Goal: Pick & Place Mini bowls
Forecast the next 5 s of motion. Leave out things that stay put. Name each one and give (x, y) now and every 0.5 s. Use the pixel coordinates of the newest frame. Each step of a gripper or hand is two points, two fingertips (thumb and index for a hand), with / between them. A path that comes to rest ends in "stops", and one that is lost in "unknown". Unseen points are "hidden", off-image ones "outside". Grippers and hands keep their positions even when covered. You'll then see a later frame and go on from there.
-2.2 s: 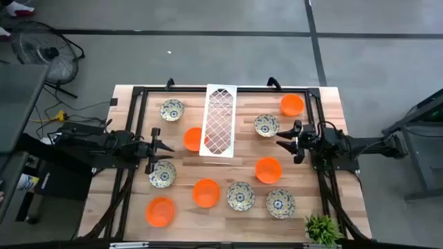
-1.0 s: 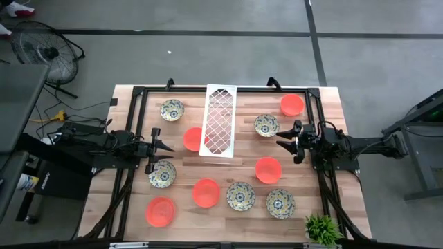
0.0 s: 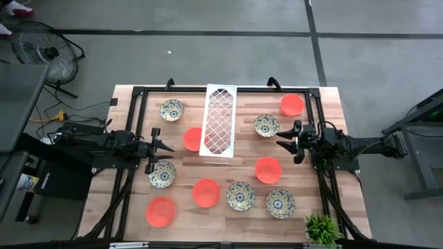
hand on the left: outside outside outside outside outside outside outside outside (305, 248)/(320, 245) (298, 242)/(311, 233) (292, 237)/(305, 224)
robot's right gripper: (276, 141)/(276, 134) (276, 141)/(276, 134) (276, 141)/(276, 134) (276, 140)/(276, 132) (276, 137)/(277, 130) (280, 124)/(283, 119) (288, 107)/(295, 103) (283, 107)/(290, 105) (280, 108)/(288, 106) stops

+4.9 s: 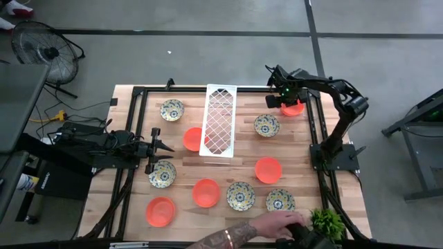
orange mini bowl: (292, 105) (292, 105) (292, 105) (288, 101) (269, 86) (245, 82) (226, 85) (221, 91) stops
hand on the left: (292, 237)/(305, 224) (292, 237)/(305, 224) (291, 237)/(304, 225) (292, 239)/(305, 228) (280, 245)/(294, 240) (259, 248)/(272, 247) (235, 248)/(247, 247) (218, 248)/(229, 248) (215, 248)/(227, 248) (213, 248)/(224, 248) (211, 248)/(222, 248)
hand on the right: outside outside outside outside (294, 247)/(311, 245) (277, 245)/(294, 239) (251, 243)/(268, 232) (243, 246)/(258, 235) (241, 245)/(257, 236) (241, 245)/(260, 238) (240, 244)/(261, 240)
robot's right gripper: (278, 108)/(285, 107) (280, 109)/(283, 108) (281, 109)/(281, 109) (278, 104)/(278, 103) (265, 91)/(265, 91) (250, 89)/(250, 89) (236, 95)/(236, 95) (230, 99)/(230, 99) (231, 99)/(231, 99) (230, 100)/(229, 100) (229, 102)/(227, 99)

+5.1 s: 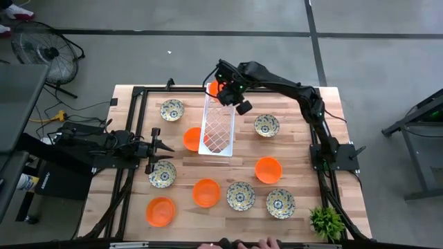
orange mini bowl: (268, 170) (268, 170) (268, 170) (268, 170) (268, 170) (268, 170) (268, 170) (268, 170) (265, 168) (259, 149) (257, 128)
robot's right gripper: (229, 102)/(226, 98) (236, 97)/(233, 91) (251, 112)/(251, 105) (269, 135)/(270, 129) (281, 156)/(284, 151) (276, 163)/(281, 159) (275, 167)/(280, 163) (276, 166)/(278, 165) (277, 162)/(277, 162) (267, 141)/(267, 141) (265, 119)/(265, 119)

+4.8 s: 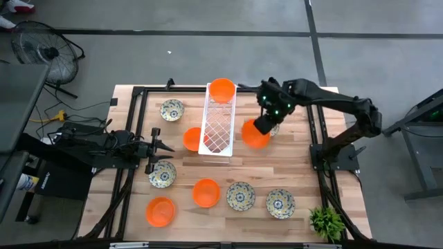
orange mini bowl: (256, 133) (258, 120) (255, 109) (246, 93) (233, 79) (223, 81) (224, 84) stops
hand on the left: outside outside outside (291, 248)/(307, 244) (274, 245)/(288, 233) (256, 240)/(267, 227) (254, 240)/(265, 227) (254, 240)/(266, 226) (260, 242)/(271, 229) (266, 248)/(279, 240) (268, 248)/(280, 245)
robot's right gripper: (264, 126)/(264, 126) (265, 113)/(265, 113) (265, 103)/(265, 103) (256, 89)/(256, 89) (241, 75)/(241, 75) (233, 81)/(233, 81) (237, 83)/(237, 83) (234, 82)/(236, 82) (232, 77)/(235, 77) (235, 76)/(236, 75) (228, 75)/(228, 75)

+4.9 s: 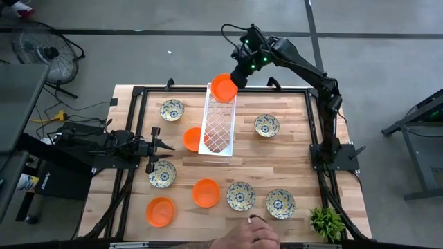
hand on the left: (267, 248)/(278, 246) (273, 248)/(286, 245) (280, 248)/(294, 244) (286, 248)/(301, 244) (288, 248)/(303, 243) (290, 248)/(305, 241) (298, 248)/(312, 246) (301, 248)/(314, 247) (300, 248)/(313, 247) (297, 248)/(309, 247) (292, 248)/(304, 248)
robot's right gripper: (231, 75)/(231, 75) (228, 76)/(228, 76) (229, 83)/(229, 83) (231, 79)/(231, 79) (232, 79)/(232, 79) (229, 81)/(229, 81) (233, 79)/(233, 79) (245, 86)/(245, 86) (257, 101)/(257, 101) (271, 111)/(271, 111) (275, 116)/(279, 114)

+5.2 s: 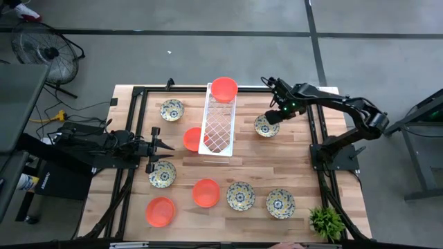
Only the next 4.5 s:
blue patterned mini bowl: (267, 125) (267, 125) (267, 125) (265, 124) (264, 123) (259, 120) (241, 117) (228, 121) (220, 127) (220, 128)
robot's right gripper: (274, 121)/(280, 119) (274, 126)/(279, 124) (275, 124)/(277, 124) (274, 124)/(274, 124) (273, 122)/(273, 122) (267, 114)/(267, 114) (249, 109)/(249, 109) (231, 116)/(231, 116) (229, 121)/(229, 121) (228, 122)/(229, 121)

